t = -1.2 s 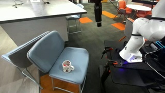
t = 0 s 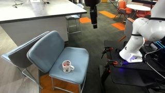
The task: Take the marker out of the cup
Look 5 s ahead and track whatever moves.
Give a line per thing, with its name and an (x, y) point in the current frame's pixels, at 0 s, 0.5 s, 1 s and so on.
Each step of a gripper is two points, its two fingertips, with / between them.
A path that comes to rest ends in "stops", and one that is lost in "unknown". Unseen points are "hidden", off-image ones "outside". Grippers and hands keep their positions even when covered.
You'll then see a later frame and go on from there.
gripper: (94, 20)/(95, 28) (76, 34)/(77, 41) (72, 46)/(74, 53) (67, 53)/(70, 59) (64, 58)/(67, 64) (64, 60)/(67, 65) (63, 62)/(65, 65) (63, 63)/(66, 65) (63, 64)/(65, 66) (66, 66)/(68, 68) (66, 67)/(67, 68)

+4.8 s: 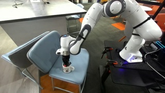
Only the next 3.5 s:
red marker: (67, 67) (67, 66) (68, 61) (77, 52) (82, 52) (79, 55) (77, 58) (77, 59)
gripper: (66, 67)/(67, 68) (65, 66)/(66, 67) (66, 61)/(67, 62) (75, 52)/(76, 53) (81, 51)/(82, 52) (78, 56)/(79, 57) (74, 59)/(75, 59) (75, 58)/(77, 60)

